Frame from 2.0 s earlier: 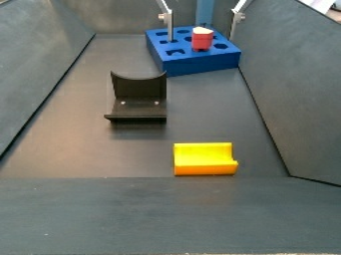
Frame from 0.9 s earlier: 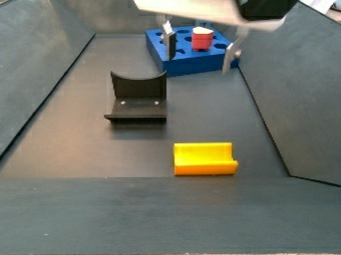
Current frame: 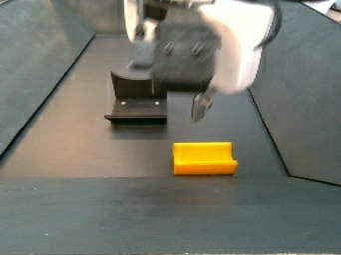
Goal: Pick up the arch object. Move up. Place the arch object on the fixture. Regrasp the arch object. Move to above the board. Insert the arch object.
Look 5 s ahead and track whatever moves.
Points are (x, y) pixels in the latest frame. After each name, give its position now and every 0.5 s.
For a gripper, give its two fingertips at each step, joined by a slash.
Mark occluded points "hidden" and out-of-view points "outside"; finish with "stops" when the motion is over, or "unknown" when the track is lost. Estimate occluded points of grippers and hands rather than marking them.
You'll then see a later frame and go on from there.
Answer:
yellow arch block: (205, 159) (205, 159) (205, 159) (205, 159) (205, 159) (205, 157) (206, 150) (205, 148) (207, 144) (209, 130) (212, 109)
gripper: (159, 92)/(195, 116) (166, 101)/(188, 130) (179, 110)/(194, 141) (191, 122)/(203, 157) (192, 133)/(199, 168) (192, 138)/(196, 172) (194, 144)/(196, 159) (196, 146)/(197, 161) (195, 146)/(196, 162) (197, 128)/(199, 144) (198, 110)/(200, 126)

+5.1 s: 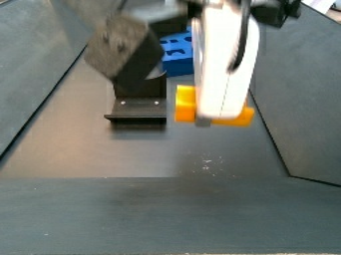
yellow arch block: (213, 105) (214, 78) (195, 37) (178, 3) (166, 1) (152, 8) (139, 17) (137, 16) (139, 27) (139, 58) (138, 86)
gripper: (199, 105)/(201, 121) (204, 78)/(206, 93) (185, 39)/(192, 50) (161, 0)/(173, 7) outside/(173, 1) (146, 14)/(166, 20) (126, 22)/(146, 27) (126, 22)/(146, 23) (128, 27)/(149, 27) (130, 61)/(148, 60) (130, 88)/(146, 87)

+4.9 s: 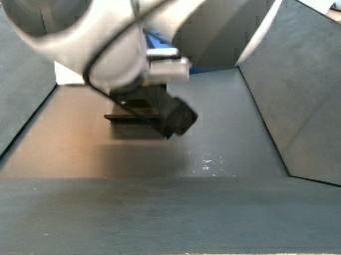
gripper: (130, 84)/(147, 84) (117, 81)/(155, 81) (111, 55)/(153, 55) (110, 34)/(153, 33) (112, 7)/(156, 4) (111, 10)/(155, 5) (111, 12)/(156, 7) (111, 10)/(158, 6) (111, 7)/(159, 5) (111, 8)/(159, 4) (119, 44)/(162, 40)

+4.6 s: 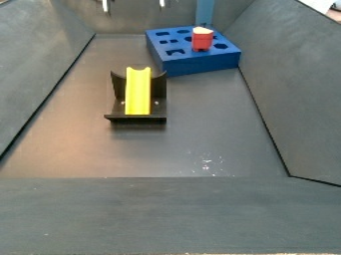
yellow arch block: (138, 91) (138, 91) (138, 91) (138, 91) (139, 90) (137, 64) (136, 38) (134, 19) hidden hidden hidden
gripper: (112, 13)/(160, 9) (120, 50)/(162, 45) (122, 77)/(161, 73) (121, 87)/(159, 84) (132, 85)/(149, 84) (130, 65)/(149, 63) (126, 35)/(147, 32) outside outside outside outside

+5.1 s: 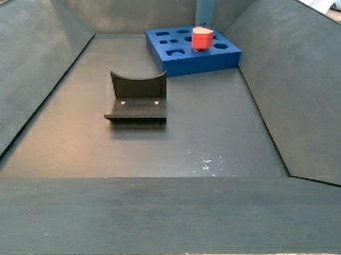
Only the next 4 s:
yellow arch block: hidden hidden hidden (171, 1) (172, 12) (173, 27) (174, 31) (176, 37) (176, 40)
gripper: outside outside outside outside outside (166, 23)/(180, 21) (167, 28)/(180, 26) (169, 30)/(182, 29) (169, 45)/(181, 43)

